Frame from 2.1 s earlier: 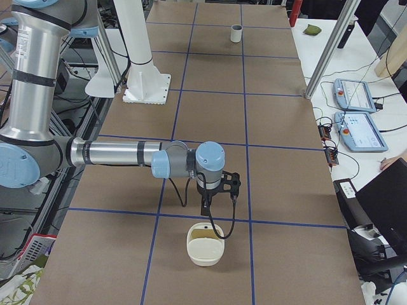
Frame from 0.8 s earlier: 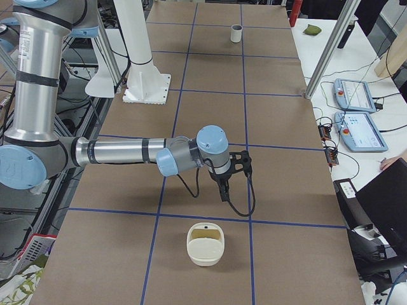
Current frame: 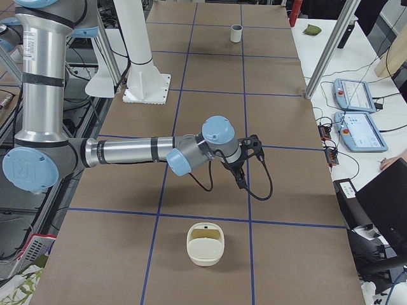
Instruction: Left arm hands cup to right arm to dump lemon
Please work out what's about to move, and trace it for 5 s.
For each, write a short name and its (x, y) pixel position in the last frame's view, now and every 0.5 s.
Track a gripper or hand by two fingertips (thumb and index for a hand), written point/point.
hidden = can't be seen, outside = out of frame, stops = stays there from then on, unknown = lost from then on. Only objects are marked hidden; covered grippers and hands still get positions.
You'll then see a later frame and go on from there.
white mug: (237, 34) (237, 34) (237, 34) (237, 34) (237, 34) (236, 34) (235, 34) (235, 34) (238, 35) (244, 35) (253, 36)
robot's left gripper: outside (240, 1)/(237, 5) (237, 13)/(237, 17) (234, 19)/(236, 24) (232, 23)/(234, 27) (232, 25)/(233, 28) (232, 27)/(233, 29) (233, 28)/(233, 28) (235, 28)/(235, 28) (244, 28)/(244, 29) (253, 28)/(253, 28)
robot's right gripper: (238, 164)/(245, 184) (247, 149)/(255, 167) (249, 140)/(256, 157) (249, 139)/(256, 156) (249, 139)/(256, 156) (248, 139)/(256, 156) (248, 140)/(255, 157) (249, 138)/(256, 155) (252, 126)/(263, 142) (254, 116)/(266, 128) (257, 96)/(270, 104)

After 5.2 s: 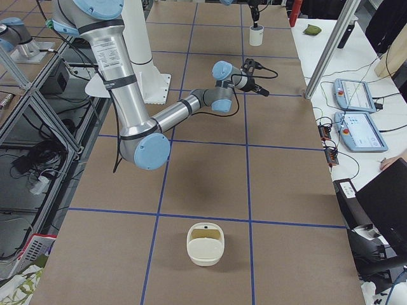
white mug: (256, 36) (256, 41) (255, 46) (254, 50) (251, 52) (250, 53) (249, 54) (249, 55) stops
robot's left gripper: (255, 29)/(255, 29) (256, 35)/(256, 35) (254, 40)/(255, 40) (252, 41)/(252, 41) (249, 44)/(249, 45) (248, 45)/(249, 46) (248, 46)/(248, 46) (247, 46)/(247, 47) (246, 47)/(246, 47) stops
robot's right gripper: (255, 88)/(268, 94) (250, 70)/(262, 75) (242, 60)/(253, 65) (241, 60)/(252, 65) (240, 57)/(251, 63) stops

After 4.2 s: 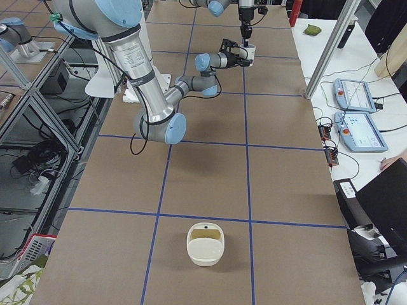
white mug: (247, 56) (247, 57) (246, 57) (246, 58) (245, 58) (249, 68) (253, 80) (257, 93) (240, 117) (228, 143) (218, 168)
person's hand: (381, 162)/(381, 168) (381, 162)/(381, 168) (381, 162)/(381, 167) (381, 162)/(380, 167) (381, 162)/(380, 167) (381, 161)/(380, 166) (381, 160)/(379, 164) (380, 159)/(378, 163) (381, 157)/(376, 159) stops
robot's left gripper: (245, 48)/(246, 48) (244, 48)/(244, 49) (243, 49)/(244, 49) (242, 48)/(243, 49) (244, 42)/(247, 44) (248, 30)/(251, 34) (249, 15)/(248, 21) (248, 5)/(244, 12) stops
robot's right gripper: (241, 57)/(252, 61) (241, 57)/(252, 61) (241, 57)/(252, 61) (242, 58)/(252, 62) (242, 59)/(252, 63) (248, 62)/(258, 68) (258, 77)/(267, 85) (256, 92)/(263, 103) (239, 114)/(244, 130) (226, 151)/(229, 170) (215, 174)/(215, 195)

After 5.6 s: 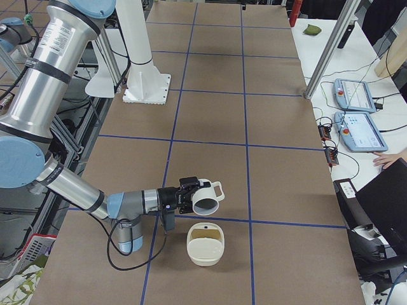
white mug: (205, 200) (204, 202) (202, 204) (202, 205) (203, 203) (204, 202) (208, 197) (215, 185) (222, 173) (240, 150) (260, 126)
person's hand: (381, 154)/(373, 159) (380, 154)/(373, 159) (380, 154)/(373, 159) (380, 155)/(374, 160) (382, 157)/(377, 162) (383, 158)/(380, 164) stops
robot's right gripper: (211, 185)/(209, 201) (207, 190)/(205, 200) (209, 195)/(206, 199) (209, 207)/(207, 204) (212, 210)/(209, 204) (213, 206)/(210, 202) (210, 189)/(205, 195) (208, 176)/(205, 190) (224, 160)/(223, 180) (244, 145)/(250, 163) (257, 125)/(269, 136)

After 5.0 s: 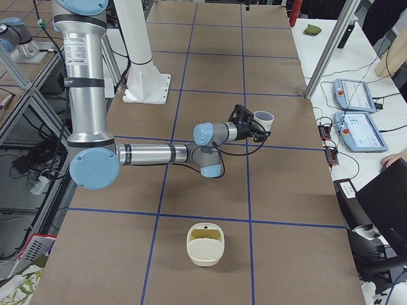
white mug: (262, 123) (262, 96) (261, 75) (259, 68) (257, 60) (254, 55) (252, 54) (249, 54) stops
robot's left gripper: (249, 6)/(247, 12) (249, 15)/(250, 19) (247, 25)/(250, 28) (244, 30)/(250, 32) (245, 33)/(252, 35) (246, 37)/(252, 38) (246, 41)/(250, 42) (245, 44)/(248, 45) stops
robot's right gripper: (258, 123)/(270, 132) (263, 94)/(273, 101) (258, 72)/(266, 77) (254, 61)/(261, 64) (255, 59)/(261, 62) (254, 56)/(260, 59) (250, 55)/(256, 59) (248, 55)/(254, 58) stops

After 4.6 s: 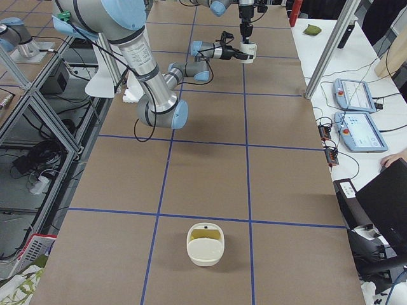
white mug: (248, 53) (248, 52) (248, 52) (249, 51) (252, 51) (254, 51) (257, 49) (256, 45) (249, 40) (242, 37) (237, 36)
robot's left gripper: (245, 45)/(246, 46) (245, 46)/(245, 46) (245, 46)/(245, 46) (246, 47)/(246, 47) (248, 48)/(249, 48) (251, 46)/(252, 46) (256, 43)/(256, 43) (255, 38)/(255, 38) (248, 34)/(248, 34) (241, 30)/(241, 30) (236, 30)/(236, 30)
robot's right gripper: (248, 54)/(253, 57) (247, 53)/(253, 57) (246, 54)/(252, 58) (241, 54)/(247, 58) (235, 55)/(241, 59) (232, 49)/(239, 54) (238, 52)/(244, 59) (254, 61)/(261, 70) (264, 78)/(270, 87) (263, 92)/(268, 105) (263, 108)/(270, 121)

